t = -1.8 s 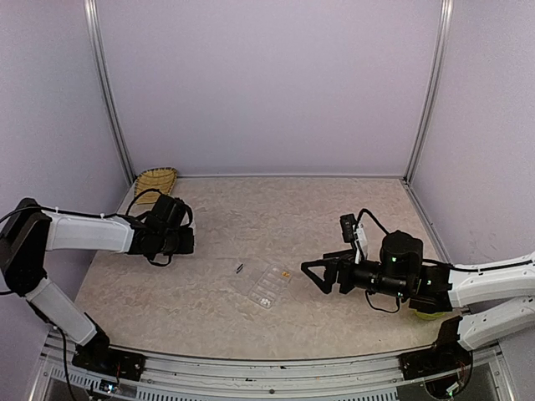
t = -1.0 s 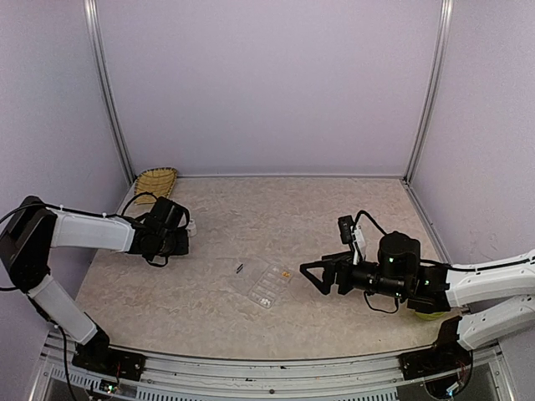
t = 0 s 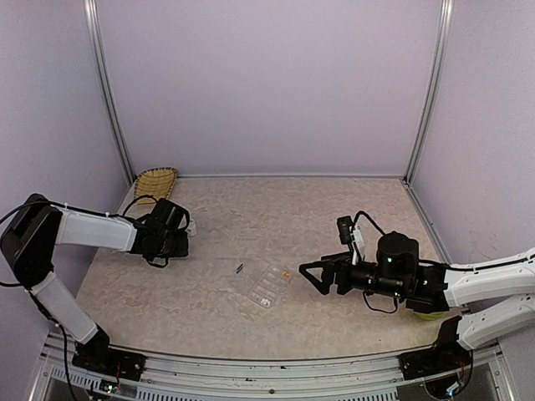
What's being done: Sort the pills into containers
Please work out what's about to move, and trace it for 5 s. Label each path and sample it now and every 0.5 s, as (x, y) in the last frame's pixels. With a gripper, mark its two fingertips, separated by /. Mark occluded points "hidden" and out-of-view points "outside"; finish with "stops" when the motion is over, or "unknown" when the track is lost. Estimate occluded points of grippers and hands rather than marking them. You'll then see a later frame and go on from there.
robot's left gripper: (171, 246)/(184, 245) (166, 246)/(190, 244) (162, 238)/(193, 234) (183, 245)/(215, 246) (197, 270)/(230, 279) (199, 286)/(231, 299) (199, 283)/(231, 297) (200, 273)/(232, 285) (206, 252)/(236, 258) (219, 271)/(246, 276) (228, 269)/(254, 272)
robot's right gripper: (301, 268)/(322, 260) (300, 270)/(321, 262) (297, 275)/(319, 267) (297, 273)/(318, 266) (299, 270)/(321, 263) (302, 267)/(325, 261) (307, 266)/(330, 260) (307, 268)/(329, 263) (299, 287)/(315, 282) (293, 296)/(305, 293) (285, 297)/(299, 292)

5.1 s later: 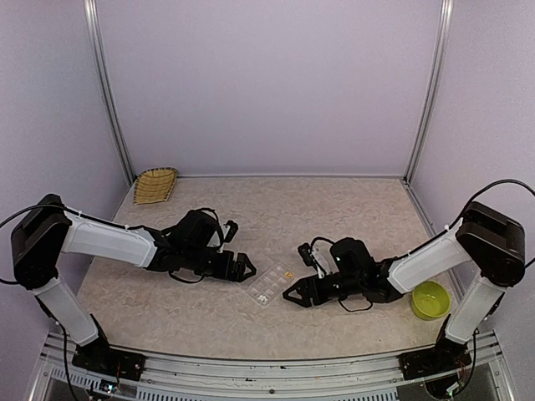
robot's left gripper: (229, 269)/(255, 272) (230, 268)/(255, 270) (225, 266)/(251, 268) (230, 272)/(255, 274) (238, 274)/(261, 277) (244, 273)/(267, 278) (251, 274)/(273, 281) (258, 279)/(279, 289) (263, 282)/(282, 291) (267, 288)/(286, 297) (271, 286)/(292, 293)
robot's right gripper: (284, 296)/(297, 292) (289, 297)/(289, 297) (288, 295)/(288, 295) (287, 294)/(288, 293) (285, 292)/(285, 292) stops

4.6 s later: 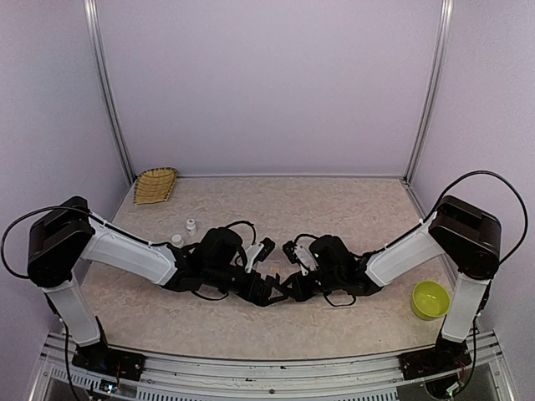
robot's left gripper: (267, 287)/(287, 296) (271, 286)/(292, 293) (271, 285)/(292, 293) (271, 285)/(292, 292) (273, 284)/(293, 291) (275, 284)/(294, 291) (278, 284)/(298, 291) (275, 274)/(295, 281) (252, 267)/(276, 272) (240, 279)/(262, 283) (243, 284)/(262, 287)
robot's right gripper: (280, 290)/(282, 289) (279, 289)/(283, 288) (286, 290)/(298, 286) (285, 288)/(297, 284) (280, 284)/(292, 280) (282, 279)/(296, 277) (285, 277)/(298, 275) (285, 277)/(298, 275) (289, 279)/(302, 278) (287, 285)/(297, 285) (279, 284)/(289, 285)

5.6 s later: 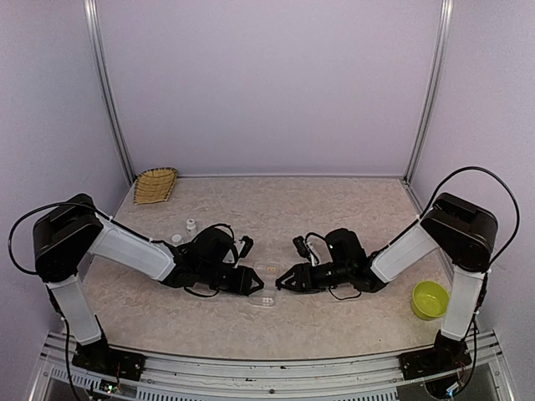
robot's left gripper: (252, 284)/(262, 286) (254, 284)/(263, 284) (255, 284)/(263, 284) (255, 284)/(263, 284) (255, 283)/(263, 284) (255, 283)/(263, 283) (255, 283)/(263, 284) (255, 284)/(263, 284) (253, 283)/(262, 284) (242, 275)/(259, 276) (236, 274)/(265, 278)
robot's right gripper: (277, 284)/(286, 285) (274, 284)/(284, 286) (274, 285)/(283, 286) (273, 285)/(283, 287) (271, 286)/(280, 288) (271, 286)/(280, 288) (272, 289)/(282, 290) (271, 289)/(281, 291) (270, 289)/(280, 291) (278, 290)/(293, 289) (291, 283)/(310, 279)

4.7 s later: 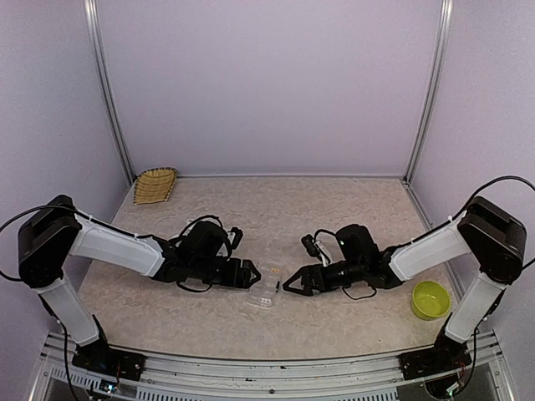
clear plastic pill organizer: (266, 285) (266, 285) (266, 285) (266, 285) hidden hidden (262, 286) (258, 283) (253, 280) (249, 276) (246, 273)
robot's left gripper: (236, 275)/(260, 277) (240, 273)/(269, 279) (250, 275)/(281, 287) (249, 279)/(280, 296) (245, 280)/(276, 300) (243, 280)/(274, 299) (237, 280)/(267, 300) (227, 278)/(257, 297) (218, 274)/(248, 293) (209, 270)/(240, 288) (210, 275)/(234, 288)
robot's right gripper: (285, 286)/(302, 284) (298, 275)/(319, 271) (306, 275)/(328, 270) (307, 278)/(328, 272) (306, 279)/(328, 273) stops

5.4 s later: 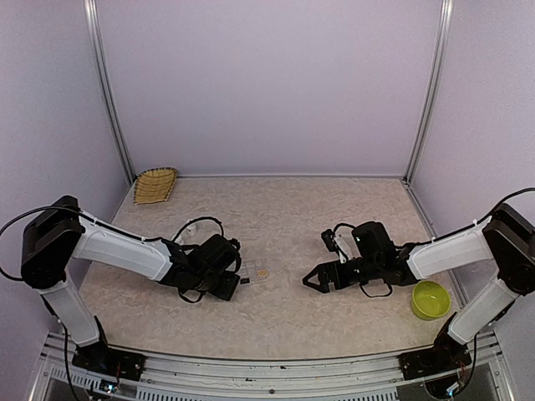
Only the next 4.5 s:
clear plastic pill organizer: (245, 272) (252, 267) (263, 259) (271, 252) (275, 250) stops
robot's left gripper: (216, 277)/(235, 286) (225, 271)/(242, 280) (238, 263)/(255, 271) (248, 256)/(264, 264) (253, 252)/(270, 261) (252, 250)/(270, 259) (243, 252)/(267, 264) (226, 245)/(257, 258) (205, 235)/(237, 245) (176, 242)/(208, 249)
robot's right gripper: (304, 281)/(325, 276) (304, 281)/(325, 276) (305, 282)/(326, 277) (306, 283)/(327, 278) (307, 284)/(328, 278) (307, 285)/(328, 280) (307, 285)/(328, 280) (318, 273)/(343, 267) (343, 250)/(372, 245) (359, 252)/(389, 247)

